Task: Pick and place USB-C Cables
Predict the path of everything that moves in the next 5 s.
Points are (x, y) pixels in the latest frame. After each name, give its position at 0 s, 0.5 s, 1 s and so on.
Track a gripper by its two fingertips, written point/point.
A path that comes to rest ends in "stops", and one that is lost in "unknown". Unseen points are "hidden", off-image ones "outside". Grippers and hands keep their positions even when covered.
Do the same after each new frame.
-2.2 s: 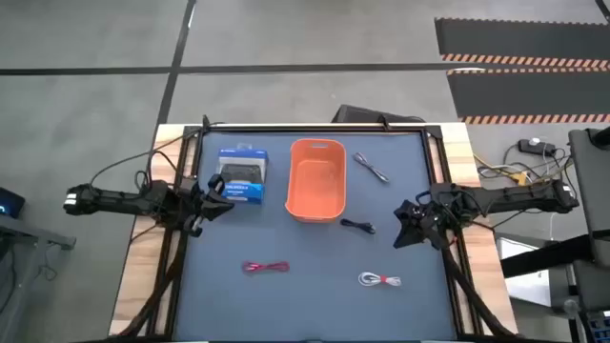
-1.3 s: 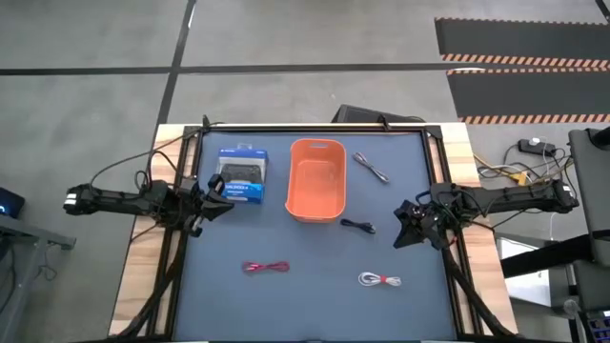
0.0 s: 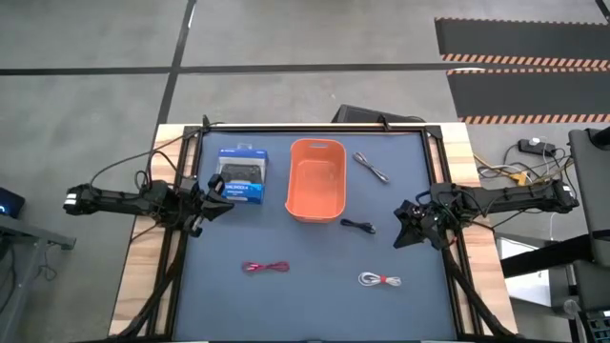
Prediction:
robot's left gripper: (236, 208)/(236, 208) (236, 208)/(236, 208) (236, 208)/(236, 208) (228, 202)/(228, 202) (219, 197)/(219, 197) (215, 195)/(215, 195) (226, 194)/(226, 195) (234, 181)/(234, 181) (241, 179)/(241, 179) (242, 175)/(242, 175) (236, 158)/(236, 158)
robot's right gripper: (393, 249)/(393, 249) (393, 249)/(393, 249) (394, 249)/(394, 249) (392, 247)/(392, 247) (383, 220)/(383, 220) (382, 219)/(382, 219) (378, 182)/(378, 182) (379, 176)/(379, 176) (369, 172)/(369, 172) (372, 149)/(372, 149) (373, 159)/(374, 159)

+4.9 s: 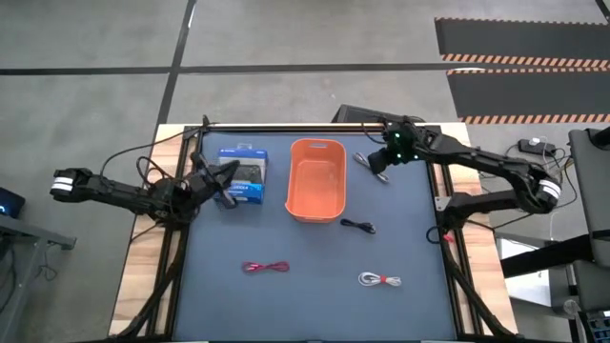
grey coiled cable: (371, 168) (371, 168) (371, 168) (371, 167) (373, 163) (374, 151) (350, 150) (323, 161) (310, 172) (310, 176) (312, 178)
robot's left gripper: (238, 160)/(238, 161) (230, 154)/(230, 154) (229, 154)/(229, 154) (229, 154)/(229, 154) (230, 155)/(230, 155) (230, 154)/(230, 154) (220, 145)/(220, 145) stops
robot's right gripper: (374, 156)/(374, 156) (368, 161)/(375, 158) (365, 166)/(373, 162) (366, 171)/(369, 169) (368, 161)/(369, 160) (372, 147)/(372, 147) (346, 148)/(347, 148) (318, 156)/(319, 156) (304, 168)/(304, 168) (305, 174)/(306, 174) (311, 175)/(311, 174)

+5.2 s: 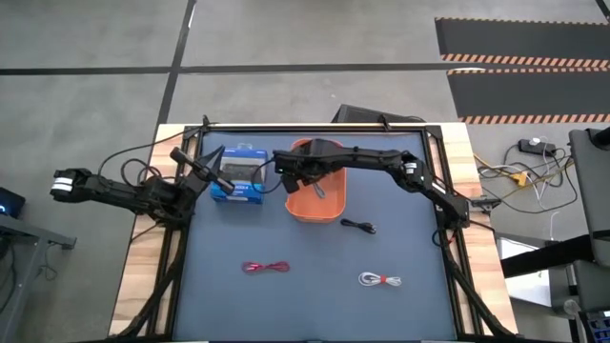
robot's left gripper: (224, 146)/(224, 147) (224, 146)/(224, 147) (224, 147)/(224, 147) (224, 147)/(224, 147) (224, 146)/(224, 147) (227, 148)/(227, 148) (228, 148)/(228, 148) (227, 148)/(227, 148) (227, 147)/(227, 147) (236, 157)/(236, 158) (251, 177)/(251, 177)
robot's right gripper: (312, 175)/(312, 175) (319, 174)/(320, 174) (313, 175)/(313, 175) (311, 178)/(312, 177) (311, 178)/(312, 178) (313, 180)/(314, 179) (313, 180)/(314, 179) (312, 180)/(314, 179) (310, 180)/(314, 176) (311, 179)/(312, 175) (329, 180)/(329, 177)

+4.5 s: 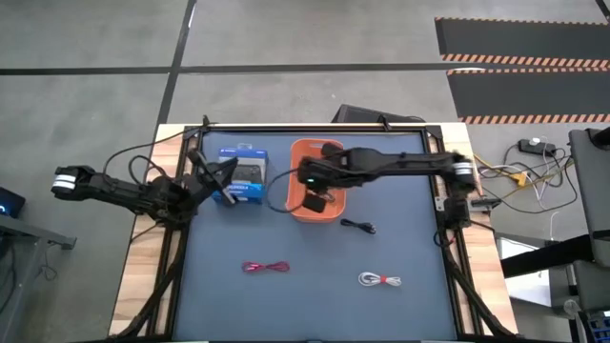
red coiled cable: (266, 267) (266, 267) (266, 267) (266, 267) (266, 267) (266, 267) (266, 267) (266, 267) (266, 267) (268, 263) (276, 250)
robot's left gripper: (237, 159)/(237, 159) (252, 178)/(252, 178) (275, 194)/(275, 194) (269, 229)/(269, 229) (266, 257)/(266, 258) (271, 269)/(271, 269) (267, 265)/(268, 273) (268, 262)/(268, 274) (269, 263)/(268, 269) (272, 263)/(272, 264) (275, 257)/(275, 258)
robot's right gripper: (312, 179)/(313, 176) (330, 180)/(330, 177) (343, 178)/(344, 174) (354, 172)/(355, 168) (358, 178)/(358, 174) (375, 172)/(375, 169) stops

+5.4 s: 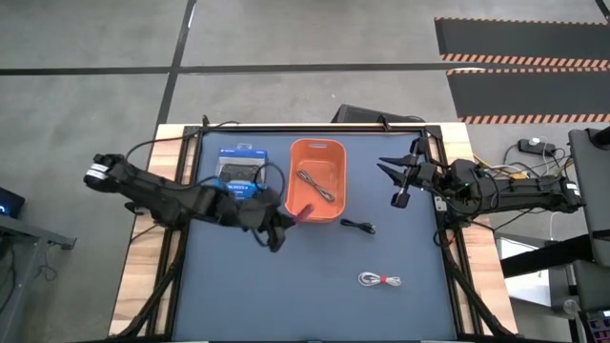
red coiled cable: (295, 221) (312, 184) (323, 171) (328, 174) (320, 172) (316, 173) (315, 175) (315, 177) (315, 178) (317, 183) (318, 191)
robot's left gripper: (295, 222)/(295, 222) (314, 182)/(315, 183) (325, 172)/(325, 172) (324, 170)/(325, 170) (321, 169)/(321, 170) (318, 170)/(319, 170) (312, 176)/(313, 177) (317, 176)/(318, 176) stops

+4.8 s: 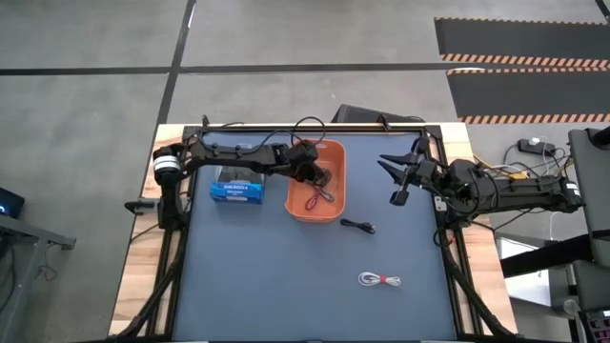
black coiled cable: (358, 226) (358, 226) (358, 226) (358, 226) (358, 226) (358, 226) (358, 226) (361, 230) (352, 217) (342, 205) (337, 196)
robot's left gripper: (316, 175)/(321, 176) (318, 167)/(322, 170) (321, 174)/(322, 181) (302, 175)/(303, 182) (299, 175)/(300, 182) (299, 174)/(300, 181) (299, 172)/(300, 180) (300, 172)/(301, 180) (300, 172)/(301, 179) (300, 170)/(301, 177) (300, 180)/(299, 188)
robot's right gripper: (378, 160)/(380, 157) (374, 167)/(375, 164) (369, 186)/(370, 184) (364, 214)/(365, 212) (362, 222)/(362, 221) (358, 227)/(359, 222) (358, 233)/(360, 225) (362, 234)/(362, 232) (359, 244)/(359, 242) (336, 216)/(336, 214) (332, 208)/(332, 206)

